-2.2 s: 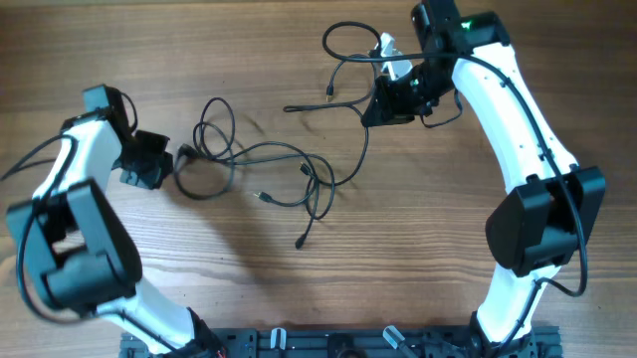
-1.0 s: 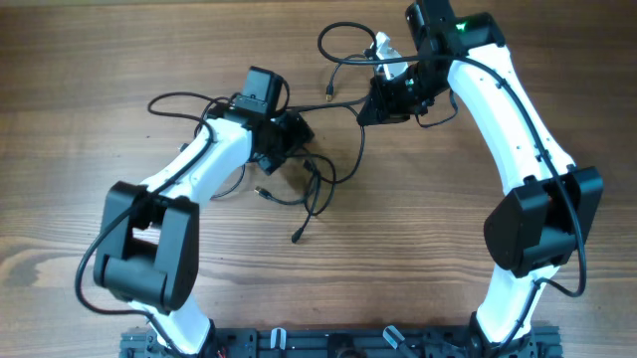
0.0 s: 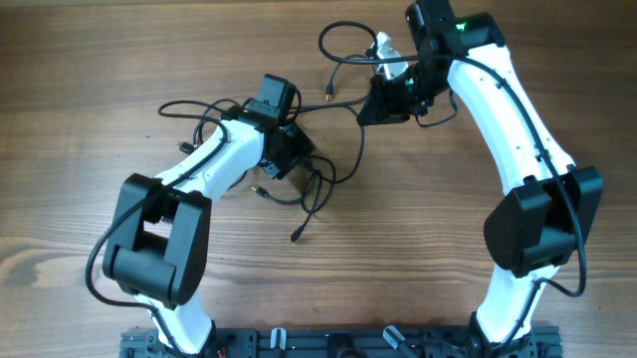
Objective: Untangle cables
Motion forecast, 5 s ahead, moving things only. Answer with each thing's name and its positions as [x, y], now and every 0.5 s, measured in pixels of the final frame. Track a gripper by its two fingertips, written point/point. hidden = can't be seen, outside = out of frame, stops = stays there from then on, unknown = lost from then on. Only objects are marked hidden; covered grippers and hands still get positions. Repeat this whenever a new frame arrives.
thin black cable: [339, 121] [340, 123] [341, 125] [338, 135] [334, 144] [332, 147] [334, 148] [340, 137] [352, 113] [363, 102] [367, 101]
long black USB cable: [268, 173] [269, 174] [270, 174] [267, 176] [264, 177] [263, 178] [265, 178] [266, 171] [268, 162] [283, 162] [292, 164]
short black cable: [244, 165] [244, 165] [245, 165] [239, 165] [234, 166] [231, 166] [231, 166] [232, 167] [234, 166] [244, 168] [253, 169]
robot's left gripper: [293, 166]/[309, 151] [289, 168]/[309, 149] [291, 170]/[308, 153] [297, 159]/[297, 159] [278, 156]/[278, 156] stops
robot's right gripper: [361, 121]/[361, 121] [360, 119]/[360, 119] [360, 118]/[360, 118] [359, 118]/[360, 118] [331, 139]/[366, 138] [344, 188]/[371, 186] [368, 196]/[369, 196] [377, 148]/[378, 148] [393, 127]/[393, 127] [420, 117]/[420, 117] [426, 117]/[426, 117]

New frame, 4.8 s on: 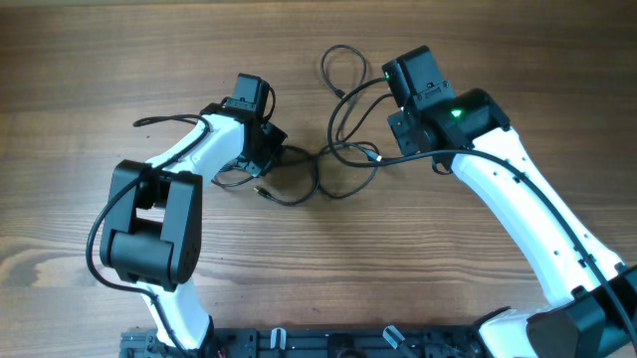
thin black cable: [365, 100] [369, 102] [373, 103] [379, 107] [443, 113] [504, 125] [564, 137] [574, 141] [571, 142] stops
long black USB cable: [296, 163] [287, 165] [278, 166] stops
short black cable: [257, 169] [247, 169] [237, 169] stops
robot's left gripper: [276, 160]/[278, 157] [272, 159]/[274, 156] [232, 158]/[234, 155] [224, 160]/[226, 155] [224, 160]/[227, 155] [224, 159]/[227, 154] [227, 159]/[231, 152] [228, 158]/[231, 152] [236, 152]/[236, 152] [248, 148]/[248, 148] [252, 131]/[252, 131]
robot's right gripper: [423, 118]/[424, 118] [439, 111]/[440, 111] [444, 119]/[444, 119] [440, 119]/[441, 119] [538, 132]/[539, 132] [621, 150]/[621, 150] [606, 135]/outside [576, 141]/[589, 149] [563, 147]/[564, 147] [541, 160]/[543, 162] [527, 149]/[529, 150]

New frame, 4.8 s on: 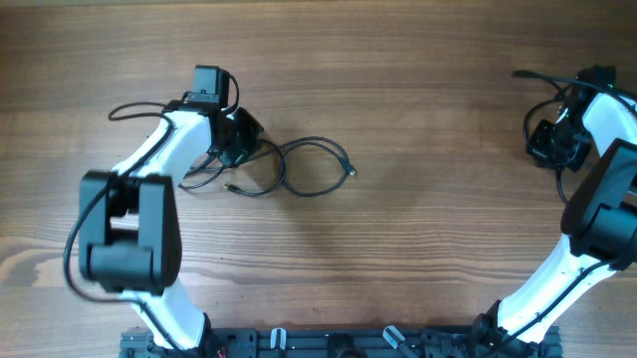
long black USB cable: [274, 166] [274, 166] [274, 166] [274, 166] [274, 166] [273, 166] [273, 166] [270, 160] [265, 151] [260, 145] [252, 150]
short black cable: [232, 169] [232, 169] [232, 169] [230, 167] [229, 166] [229, 166] [229, 166] [228, 164] stops
robot's left gripper: [261, 145]/[261, 145] [229, 131]/[230, 130] [210, 136]/[223, 126] [188, 142]/[205, 127] [181, 144]/[199, 127] [180, 145]/[199, 126] [181, 152]/[200, 134] [189, 152]/[207, 133] [190, 152]/[208, 133] [193, 151]/[210, 133] [204, 149]/[224, 127]
robot's right gripper: [538, 164]/[539, 164] [487, 131]/[489, 132] [371, 130]/[375, 131] [285, 146]/[311, 150] [270, 152]/[288, 155] [272, 157]/[288, 160] [280, 162]/[293, 165] [280, 154]/[292, 156] [287, 156]/[288, 156] [263, 130]/[264, 130] [249, 145]/[249, 144]

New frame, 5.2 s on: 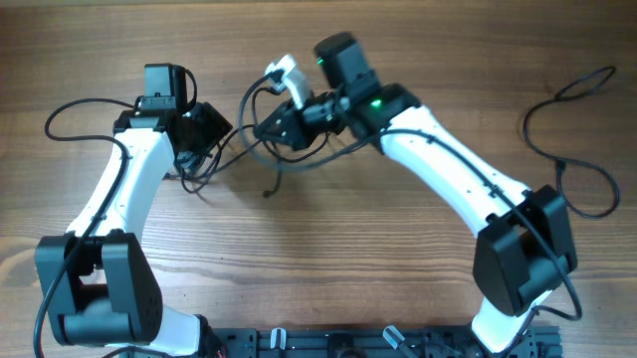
long black USB cable: [254, 144] [256, 148] [257, 150] [258, 152] [256, 153] [252, 153] [252, 159] [256, 169] [287, 170] [305, 176] [304, 184]
short black cable: [229, 159] [241, 162] [243, 164] [248, 166] [249, 166] [247, 165] [233, 169] [202, 174] [193, 177] [177, 188] [162, 201]
robot's left gripper: [204, 149]/[225, 127] [209, 150]/[236, 124] [254, 157]/[270, 133] [268, 157]/[278, 128] [266, 154]/[276, 124] [271, 151]/[275, 134] [247, 139]/[247, 137] [210, 144]/[210, 144] [199, 137]/[199, 136] [187, 157]/[187, 156] [172, 165]/[172, 164]
robot's right gripper: [258, 131]/[258, 131] [281, 119]/[281, 119] [282, 121]/[282, 121] [267, 135]/[267, 135] [262, 135]/[262, 135] [261, 138]/[261, 138] [283, 151]/[284, 151] [354, 155]/[355, 155] [434, 132]/[434, 132] [502, 143]/[502, 143] [469, 149]/[499, 158]

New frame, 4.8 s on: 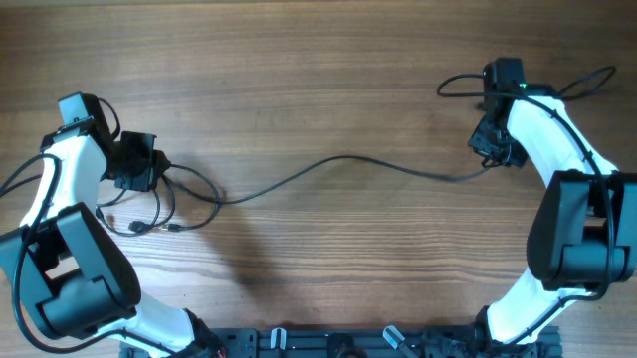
long black USB cable: [305, 185] [304, 183] [310, 177] [310, 178] [306, 179] [281, 182] [256, 190] [250, 199] [250, 204] [249, 204] [260, 191]
robot's right gripper: [497, 156]/[504, 159] [431, 132]/[469, 146] [408, 92]/[443, 107] [407, 108]/[455, 115] [413, 134]/[456, 145] [326, 145]/[363, 144] [267, 159]/[308, 166] [256, 170]/[294, 188] [246, 184]/[279, 198] [257, 186]/[276, 193] [273, 186]/[273, 186]

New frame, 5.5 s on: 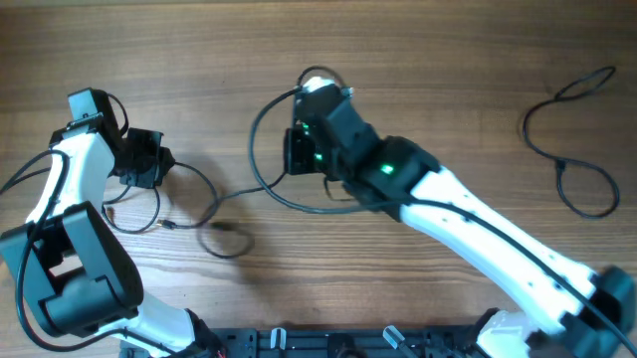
long black USB cable: [282, 170] [330, 142] [447, 114] [484, 126] [479, 150] [478, 151] [478, 151] [488, 150] [498, 149] [522, 160] [552, 176]
robot's right gripper: [290, 138]/[291, 138] [337, 117]/[337, 117] [442, 103]/[443, 103] [473, 107]/[482, 109] [414, 144]/[436, 144] [392, 168]/[427, 164] [384, 169]/[395, 168] [386, 170]/[389, 170] [410, 166]/[411, 166] [488, 160]/[489, 160] [555, 173]/[560, 177]

